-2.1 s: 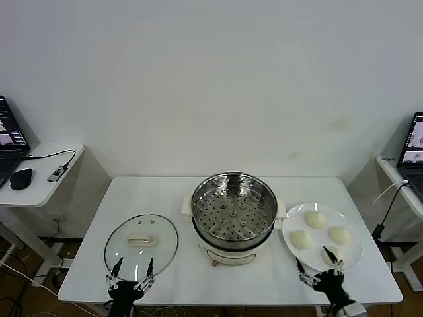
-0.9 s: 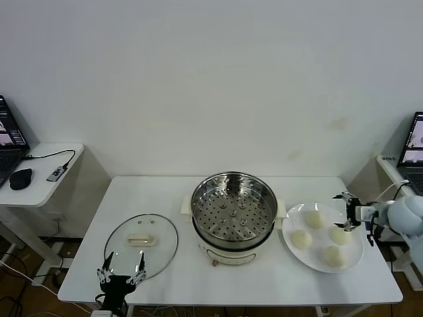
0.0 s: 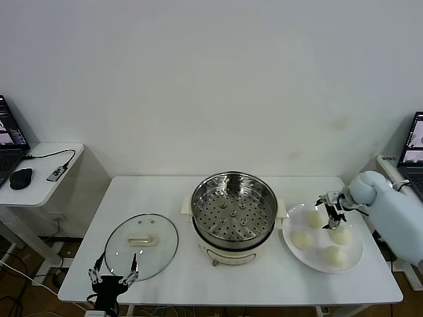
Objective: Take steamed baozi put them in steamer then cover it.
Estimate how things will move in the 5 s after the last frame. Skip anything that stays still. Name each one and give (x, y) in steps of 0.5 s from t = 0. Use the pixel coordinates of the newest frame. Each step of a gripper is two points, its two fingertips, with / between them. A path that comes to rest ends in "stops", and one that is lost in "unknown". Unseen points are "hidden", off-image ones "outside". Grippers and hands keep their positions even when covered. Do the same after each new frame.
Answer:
white baozi: (315, 219) (315, 219) (315, 217) (322, 196) (299, 164) (253, 171) (232, 185) (229, 190) stops
robot's left gripper: (105, 251)/(136, 253) (105, 250)/(135, 252) (103, 251)/(134, 252) (100, 251)/(131, 251) (97, 251)/(127, 249) (91, 248)/(121, 245) (87, 248)/(117, 245) (87, 248)/(117, 245) (85, 248)/(116, 245) (87, 243)/(118, 241) (87, 244)/(118, 242)
robot's right gripper: (316, 207)/(322, 228) (315, 211)/(320, 228) (317, 207)/(322, 222) (319, 178)/(323, 195) (280, 153)/(286, 170) (234, 169)/(246, 184) (222, 185)/(237, 193) (222, 189)/(241, 196) (228, 177)/(249, 191) (275, 172)/(288, 196) (317, 198)/(326, 224)

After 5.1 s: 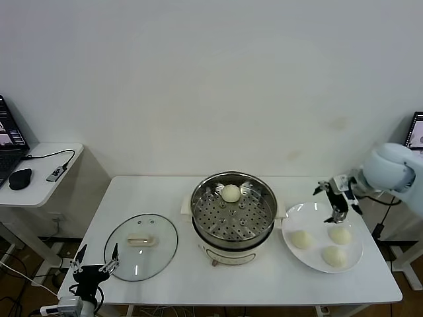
white baozi: (301, 239) (301, 239) (301, 239) (301, 238) (306, 229) (313, 217) (288, 183) (235, 187) (226, 195) (216, 203) (208, 210)
robot's right gripper: (320, 203)/(329, 229) (318, 222)/(326, 246) (306, 225)/(313, 249) (299, 229)/(305, 250) (303, 230)/(308, 246) (311, 201)/(314, 218) (276, 173)/(279, 191) (229, 184)/(230, 202) (211, 199)/(211, 216) (210, 200)/(210, 218) (219, 190)/(221, 214)

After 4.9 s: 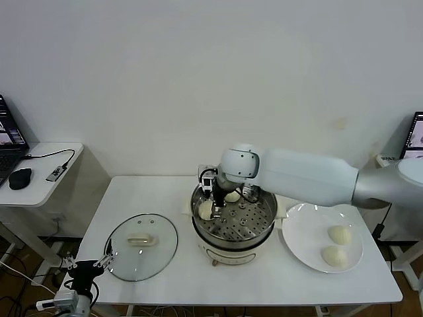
white baozi: (334, 256) (334, 256) (334, 256) (334, 256) (334, 256) (334, 256) (334, 255) (335, 249) (329, 221) (309, 197) (280, 206)
robot's right gripper: (215, 192)/(216, 216) (252, 184)/(258, 209) (309, 199)/(319, 225) (341, 230)/(351, 257) (339, 242)/(348, 268) (333, 244)/(341, 269) (333, 248)/(339, 267) (335, 245)/(339, 261) (330, 208)/(333, 224) (294, 170)/(297, 187) (240, 184)/(249, 199)

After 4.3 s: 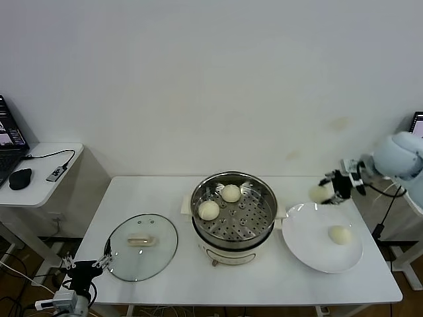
white baozi: (321, 193) (291, 202) (262, 211) (233, 219) (232, 227) stops
robot's right gripper: (314, 181)/(317, 197) (257, 173)/(264, 190) (230, 201)/(242, 214) (227, 218)/(242, 227) (225, 224)/(243, 233) (230, 202)/(252, 218) (280, 180)/(290, 204) (328, 202)/(334, 227) (348, 218)/(353, 242) (344, 223)/(349, 246) (342, 226)/(345, 245)

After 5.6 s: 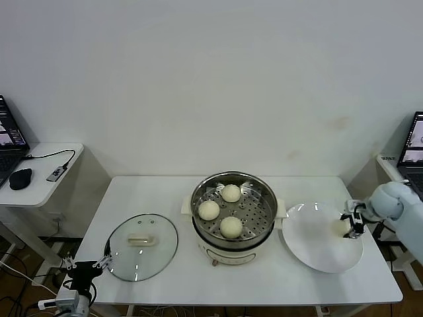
white baozi: (342, 227) (319, 200) (289, 179) (260, 190) (253, 202) (253, 206) stops
robot's left gripper: (79, 240)/(110, 239) (84, 239)/(114, 238) (84, 239)/(114, 238) (83, 239)/(113, 238) (82, 239)/(112, 238) (82, 239)/(112, 238) (79, 240)/(110, 238) (82, 239)/(112, 238) (84, 239)/(114, 238) (90, 232)/(121, 233) (95, 228)/(119, 240)
robot's right gripper: (344, 219)/(346, 235) (329, 187)/(330, 205) (290, 171)/(289, 190) (259, 185)/(259, 203) (256, 196)/(256, 213) (257, 199)/(257, 216) (254, 187)/(253, 210) (263, 175)/(259, 200) (268, 159)/(254, 182) (308, 152)/(282, 167) (392, 192)/(357, 193)

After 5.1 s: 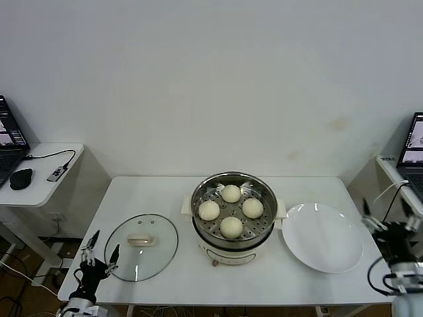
glass lid with cream handle: (141, 247) (141, 247) (141, 247) (141, 247) (140, 245) (134, 237) (129, 230) (135, 213) (166, 201) (195, 197) (219, 200)
robot's left gripper: (99, 229)/(120, 243) (118, 227)/(126, 243) (130, 224)/(136, 241) (135, 218)/(140, 235) (138, 214)/(143, 228) (139, 219)/(140, 223) (128, 211)/(128, 212) (131, 186)/(132, 188) (162, 173)/(163, 175) (195, 168)/(195, 170) (221, 170)/(221, 172)
robot's right gripper: (403, 198)/(367, 198) outside/(405, 231) outside/(415, 243) outside/(413, 248) outside/(407, 251) outside/(398, 249) (420, 249)/(382, 245) (386, 240)/(353, 241) (352, 234)/(323, 238) (344, 238)/(315, 242) (346, 242)/(317, 245)

